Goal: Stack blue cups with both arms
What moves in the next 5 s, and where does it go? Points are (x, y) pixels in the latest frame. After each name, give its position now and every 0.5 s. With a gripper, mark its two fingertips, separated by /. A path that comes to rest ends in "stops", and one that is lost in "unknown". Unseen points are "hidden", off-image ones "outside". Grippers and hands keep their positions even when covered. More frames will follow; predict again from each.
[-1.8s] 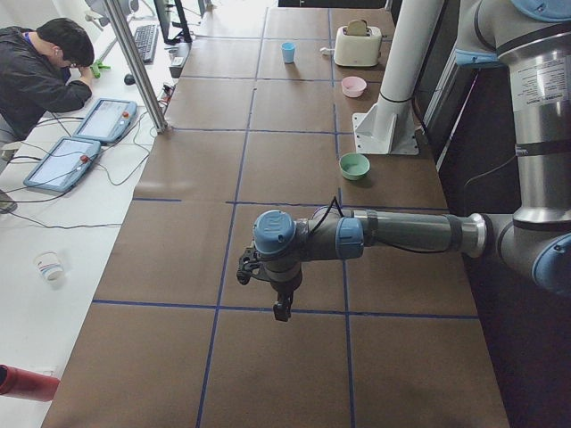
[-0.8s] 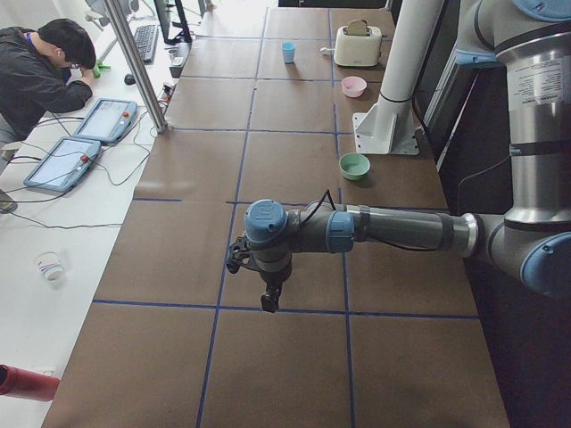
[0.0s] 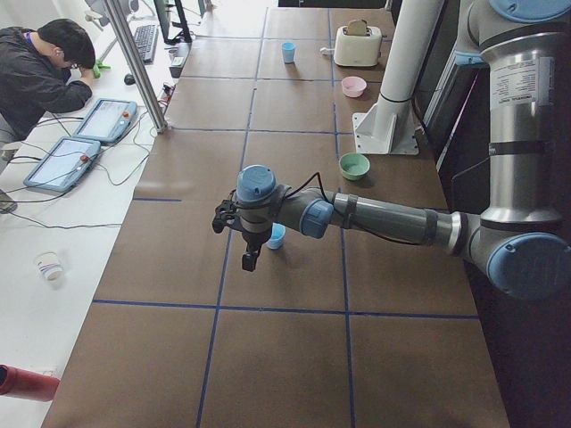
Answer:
light blue cup: (276, 236) (276, 236) (274, 236) (271, 232) (267, 210) (262, 188) (271, 162) (280, 137) (285, 123) stops
robot's left gripper: (252, 268)/(262, 241) (267, 255)/(271, 230) (274, 257)/(277, 234) (276, 255)/(277, 239) (277, 236)/(277, 235) (267, 194)/(268, 193) (271, 151)/(271, 150) (285, 129)/(285, 128) (288, 129)/(288, 128) (287, 129)/(286, 115) (270, 151)/(275, 135)

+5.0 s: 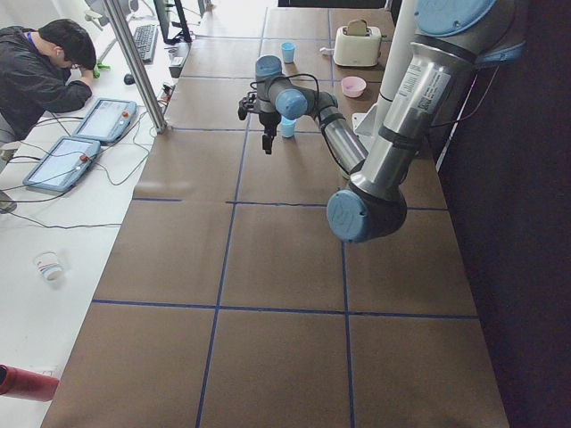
light blue cup: (288, 53) (288, 53) (288, 53) (288, 53) (288, 53) (288, 53) (287, 53) (276, 53) (271, 68) (281, 92) (287, 109)
robot's left gripper: (270, 153)/(274, 137) (247, 226)/(259, 204) (275, 298)/(283, 267) (287, 310)/(293, 277) stops
robot's right gripper: (293, 7)/(290, 1) (289, 11)/(287, 4) (286, 15)/(285, 9) (285, 34)/(284, 27) (285, 45)/(285, 38) (289, 51)/(289, 45) (289, 51)/(288, 50) (279, 50)/(279, 50) (273, 68)/(273, 68) (284, 92)/(284, 91) (290, 106)/(290, 106)

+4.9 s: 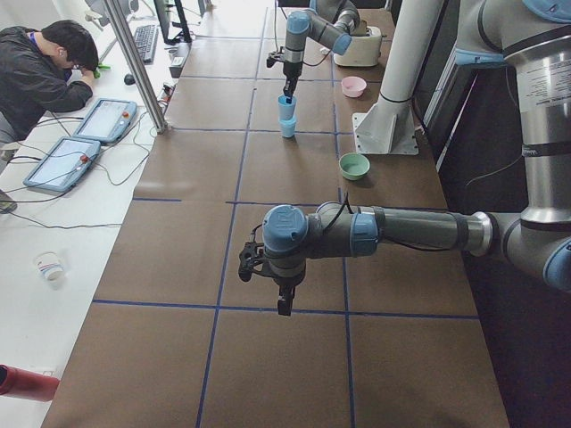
light blue cup: (286, 108) (287, 114) (287, 120) stops
robot's left gripper: (287, 308)/(293, 275) (287, 308)/(293, 275) (286, 308)/(292, 275) (285, 311)/(291, 278) (284, 311)/(290, 278) (286, 315)/(291, 282) (287, 316)/(292, 283) stops
robot's right gripper: (289, 104)/(289, 104) (292, 109)/(293, 108) (284, 105)/(288, 97) (260, 64)/(262, 56) (266, 26)/(264, 20) (291, 9)/(288, 3) (302, 7)/(300, 1) stops

